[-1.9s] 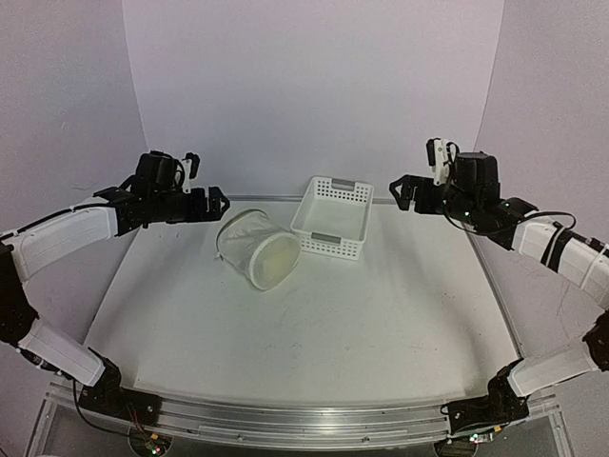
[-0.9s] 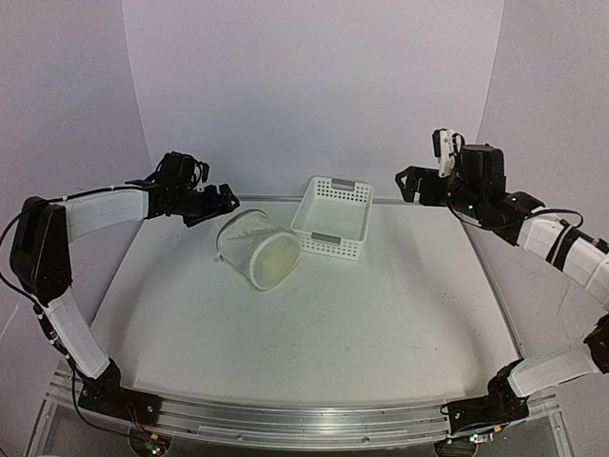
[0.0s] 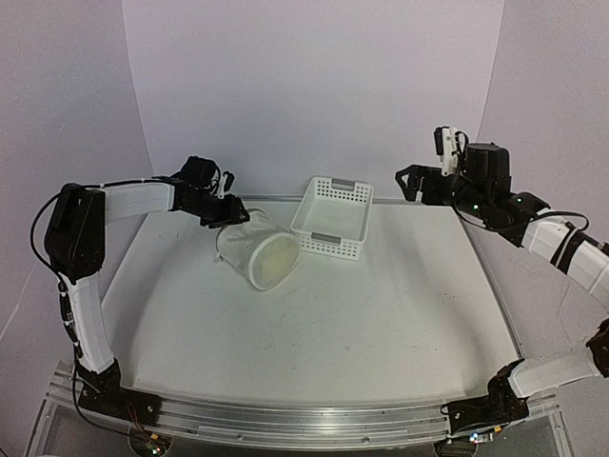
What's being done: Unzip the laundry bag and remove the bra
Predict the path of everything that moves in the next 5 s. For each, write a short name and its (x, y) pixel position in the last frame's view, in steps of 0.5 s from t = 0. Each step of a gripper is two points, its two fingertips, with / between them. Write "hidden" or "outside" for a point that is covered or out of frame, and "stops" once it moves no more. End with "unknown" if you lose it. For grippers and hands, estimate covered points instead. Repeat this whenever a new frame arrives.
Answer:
white mesh laundry bag: (258, 249) (259, 250) (259, 252) (258, 257) (261, 261) (265, 262) (267, 263) (268, 261) (255, 260) (275, 246) (279, 245)
robot's left gripper: (234, 222)/(248, 219) (240, 223)/(240, 223) (238, 223)/(239, 223) (238, 225)/(239, 225) (238, 228)/(238, 227) (243, 229)/(243, 228) (243, 229)/(243, 228) (243, 227)/(247, 224) (223, 201)/(244, 185) (197, 227)/(222, 214) (215, 257)/(231, 239)
robot's right gripper: (397, 175)/(431, 179) (387, 187)/(417, 186) (343, 224)/(369, 214) (287, 249)/(311, 236) (248, 255)/(276, 244) (225, 256)/(254, 246) (230, 256)/(248, 250) (240, 252)/(242, 252) (252, 246)/(254, 245) (274, 227)/(276, 227) (286, 220)/(287, 220)

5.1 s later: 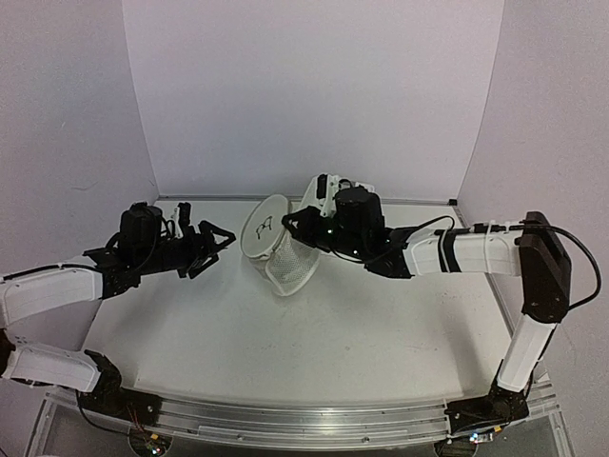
white mesh laundry bag: (280, 245) (274, 241) (275, 235) (272, 237) (266, 246) (257, 250) (245, 252) (236, 249) (230, 243) stops
robot's left gripper: (217, 255)/(233, 236) (232, 257)/(240, 236) (242, 249)/(245, 232) (243, 236)/(244, 232) (243, 233)/(243, 232) (238, 232)/(238, 232) (231, 238)/(231, 238) (221, 232)/(221, 231) (216, 224)/(216, 223) stops
robot's right gripper: (285, 220)/(286, 221) (280, 215)/(281, 216) (276, 208)/(277, 209) (278, 211)/(279, 212) (286, 229)/(289, 234) (302, 235)/(313, 239) (319, 227)/(339, 223) (348, 215)/(369, 213) (357, 213)/(377, 216) (360, 220)/(373, 223) (367, 223)/(369, 223)

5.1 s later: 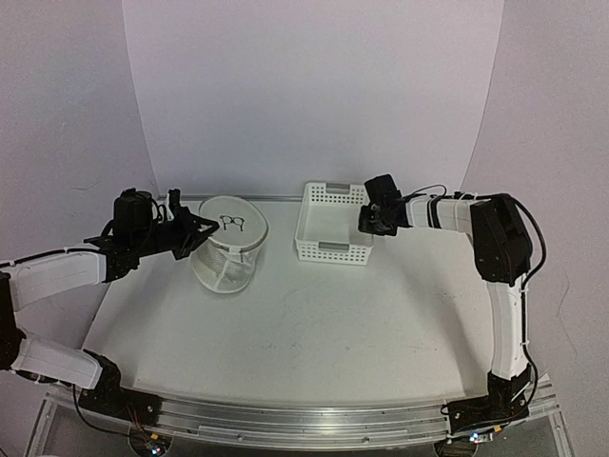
white mesh laundry bag: (229, 245) (229, 239) (232, 235) (234, 235) (237, 234) (237, 238) (236, 243) stops
white plastic basket: (335, 224) (353, 239) (361, 255) (365, 263) (369, 271) stops
robot's left gripper: (216, 225)/(216, 225) (217, 220)/(217, 220) (220, 220)/(220, 219) (221, 220)/(222, 220) (223, 215)/(223, 215) (222, 215)/(222, 214) (223, 219)/(224, 218) stops
robot's right gripper: (371, 225)/(372, 225) (388, 230)/(390, 230) (406, 254)/(408, 254) (406, 263)/(414, 261) (400, 232)/(415, 232) (335, 208)/(350, 208) (270, 219)/(284, 220) (247, 240)/(261, 242) (245, 250)/(258, 252) stops

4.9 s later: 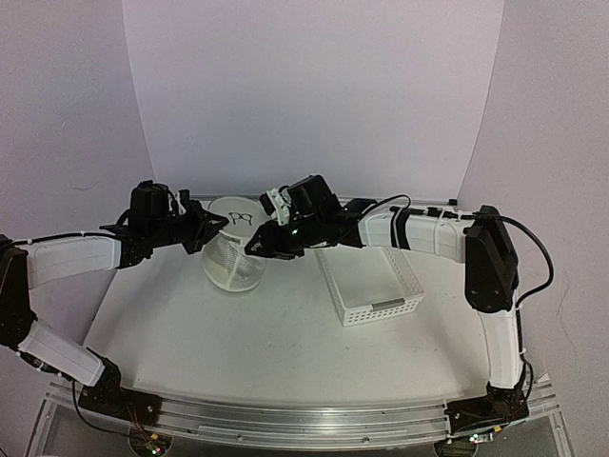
white mesh laundry bag: (237, 244) (238, 246) (244, 248) (258, 248) (267, 251) (275, 259) (281, 267) (274, 270) (263, 270) stops
robot's left gripper: (227, 222)/(227, 221) (227, 224)/(228, 223) (232, 227)/(233, 226) (246, 226)/(246, 225) (252, 228)/(252, 228) (254, 240)/(254, 239) (255, 249)/(257, 247) (231, 244)/(242, 232) (218, 252)/(232, 237) (221, 275)/(234, 255) (235, 276)/(246, 254)
robot's right gripper: (247, 252)/(258, 253) (253, 252)/(254, 252) (265, 256)/(266, 256) (284, 263)/(285, 263) (297, 262)/(298, 261) (320, 267)/(321, 266) (321, 277)/(322, 276) (309, 279)/(311, 278) (287, 278)/(288, 278) (271, 267)/(273, 267) (262, 267)/(264, 267)

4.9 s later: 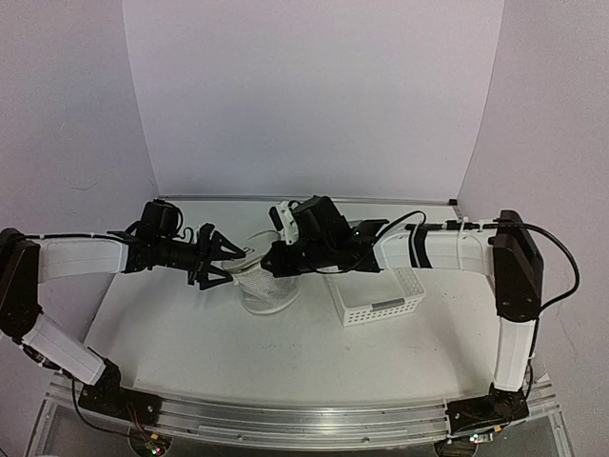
white mesh laundry bag: (264, 271) (267, 274) (270, 272) (270, 271) (271, 264) (272, 257) (266, 256) (258, 254) (254, 254) stops
robot's left gripper: (233, 276)/(244, 254) (239, 272)/(246, 256) (245, 261)/(246, 259) (246, 256)/(246, 255) (245, 245)/(245, 244) (246, 236)/(247, 236) (247, 213)/(250, 210) (226, 225)/(238, 217) (213, 244)/(230, 230) (223, 265)/(233, 246) (230, 252)/(234, 242)
robot's right gripper: (263, 265)/(265, 265) (262, 274)/(264, 274) (265, 278)/(266, 277) (273, 286)/(275, 285) (302, 278)/(303, 277) (297, 280)/(299, 279) (274, 270)/(276, 269) (261, 267)/(263, 267) (250, 267)/(252, 267) stops

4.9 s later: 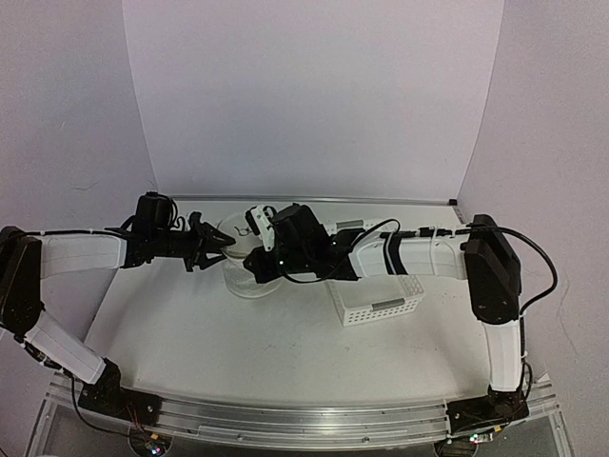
white mesh laundry bag: (252, 254) (254, 257) (257, 257) (264, 255) (273, 253) (269, 251) (264, 250) stops
robot's left gripper: (229, 253)/(234, 241) (232, 247)/(232, 246) (237, 244)/(238, 243) (244, 239)/(244, 238) (252, 226)/(253, 225) (233, 227)/(248, 215) (222, 241)/(238, 224) (234, 254)/(244, 233) (241, 254)/(249, 238) (246, 243)/(247, 242) (247, 244)/(247, 244)
robot's right gripper: (246, 265)/(248, 265) (248, 267)/(249, 267) (280, 272)/(282, 271) (299, 270)/(300, 269) (292, 270)/(294, 269) (272, 266)/(274, 266) (258, 260)/(259, 260) (253, 259)/(255, 258) (253, 259)/(255, 258) (254, 260)/(255, 260) (276, 272)/(278, 272)

